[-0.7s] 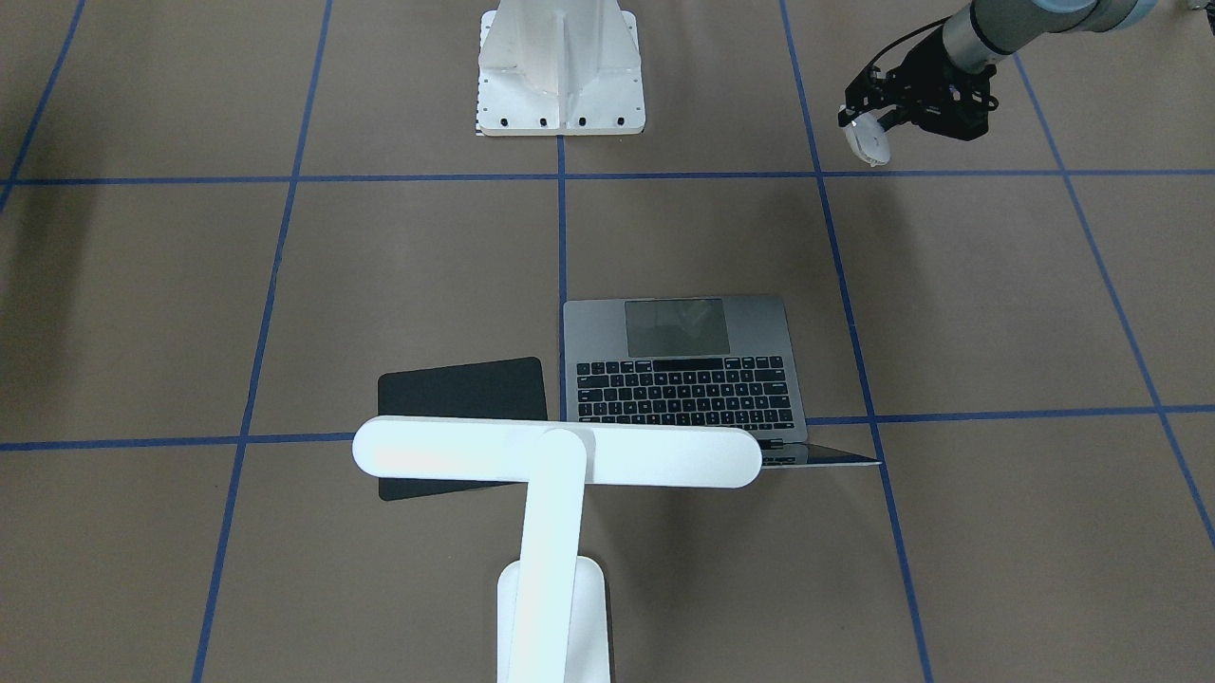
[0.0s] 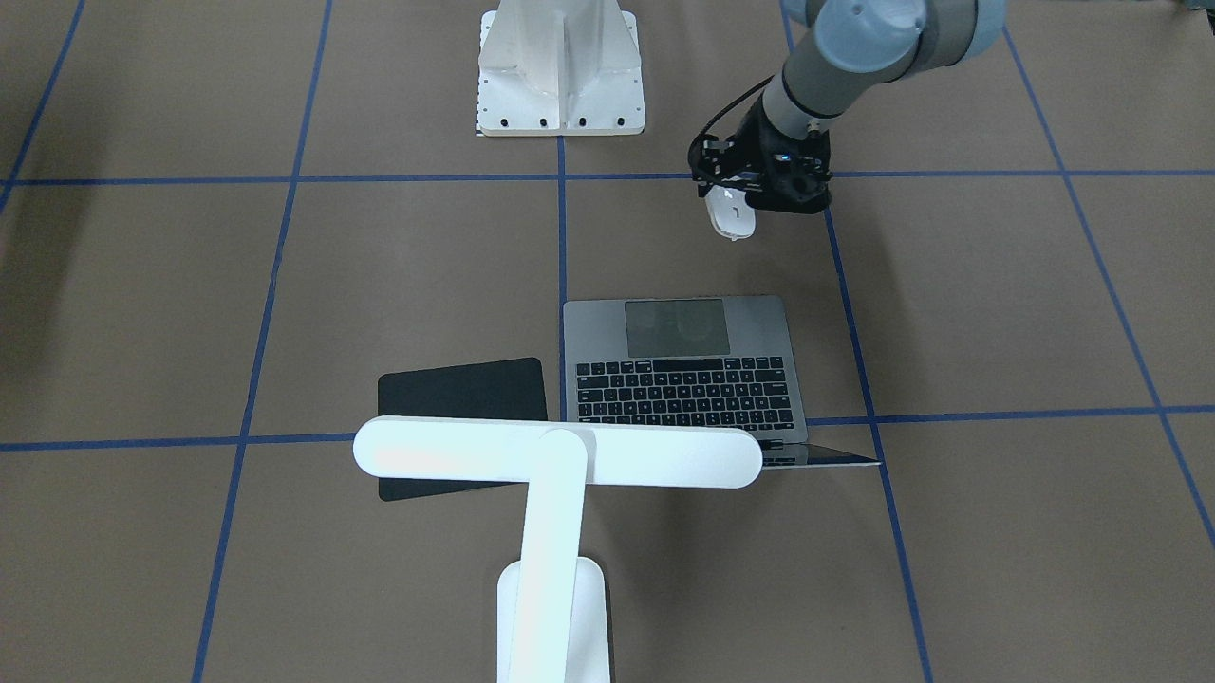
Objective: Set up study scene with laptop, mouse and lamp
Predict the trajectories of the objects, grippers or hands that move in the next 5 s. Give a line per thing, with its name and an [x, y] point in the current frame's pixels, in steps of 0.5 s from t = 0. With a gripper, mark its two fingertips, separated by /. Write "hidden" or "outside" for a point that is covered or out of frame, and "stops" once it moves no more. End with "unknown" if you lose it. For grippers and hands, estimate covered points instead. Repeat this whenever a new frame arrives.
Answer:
white computer mouse: [731, 212] [648, 285] [566, 358] [509, 409] stops
robot's left gripper: [745, 196]/[704, 191] [633, 268]/[588, 268] [557, 345]/[510, 347] [530, 388]/[484, 393] [538, 401]/[468, 408] [537, 385]/[466, 388] [629, 334]/[559, 329] [816, 277]/[746, 263] [1051, 250]/[975, 230] outside/[1151, 167] outside

